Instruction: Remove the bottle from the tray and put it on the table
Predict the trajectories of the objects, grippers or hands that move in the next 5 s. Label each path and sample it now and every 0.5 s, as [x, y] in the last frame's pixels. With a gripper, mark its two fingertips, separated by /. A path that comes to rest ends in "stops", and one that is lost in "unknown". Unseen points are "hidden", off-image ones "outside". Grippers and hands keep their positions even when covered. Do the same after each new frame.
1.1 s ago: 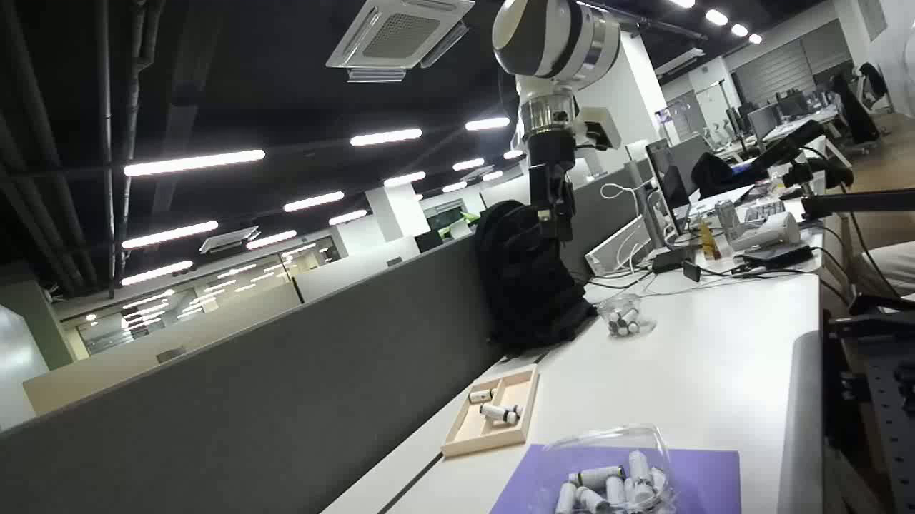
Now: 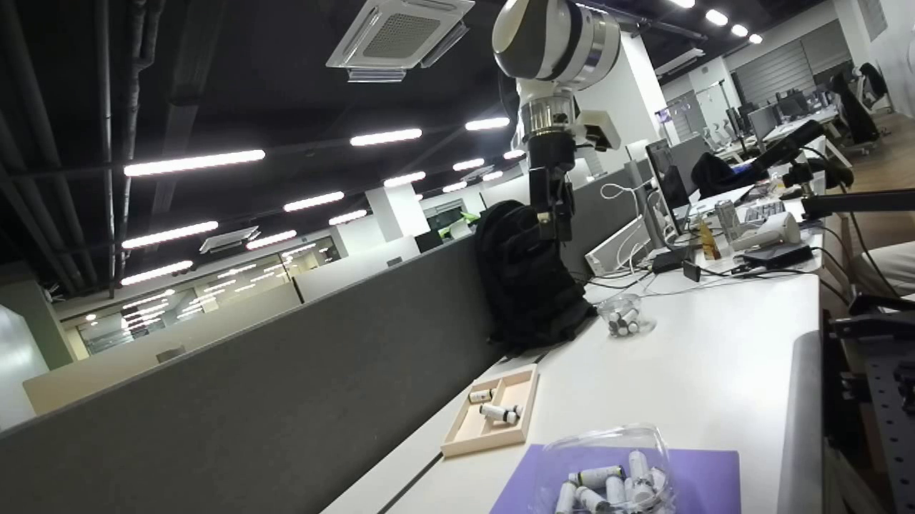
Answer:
small white bottle with dark band: [499, 414] [499, 414] [499, 414] [499, 414] [499, 414] [499, 414] [499, 414] [495, 402] [489, 383] [512, 388] [537, 412]
gripper: [565, 241]/[549, 239] [557, 283]/[543, 294] [517, 330]/[505, 348] [500, 351]/[487, 370] [495, 375]/[482, 396] [492, 391]/[479, 411] [485, 406]/[479, 415] [481, 400]/[477, 406] [475, 379]/[470, 384] [495, 382]/[492, 388] [519, 409]/[517, 415]

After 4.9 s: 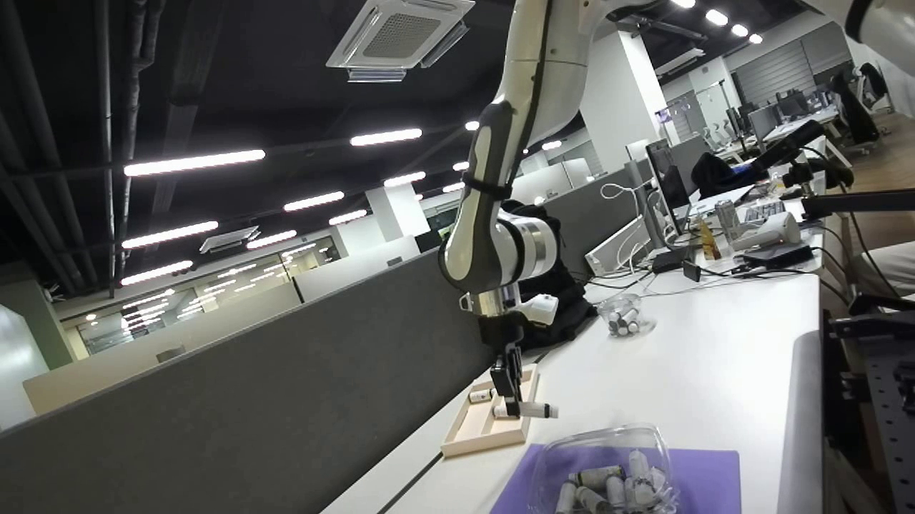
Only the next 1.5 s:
small white bottle with dark band: [536, 410] [545, 430] [548, 448] [545, 447]
gripper: [516, 405]/[514, 412] [525, 425]/[523, 432] [527, 438]/[525, 451] [505, 406]/[497, 428]

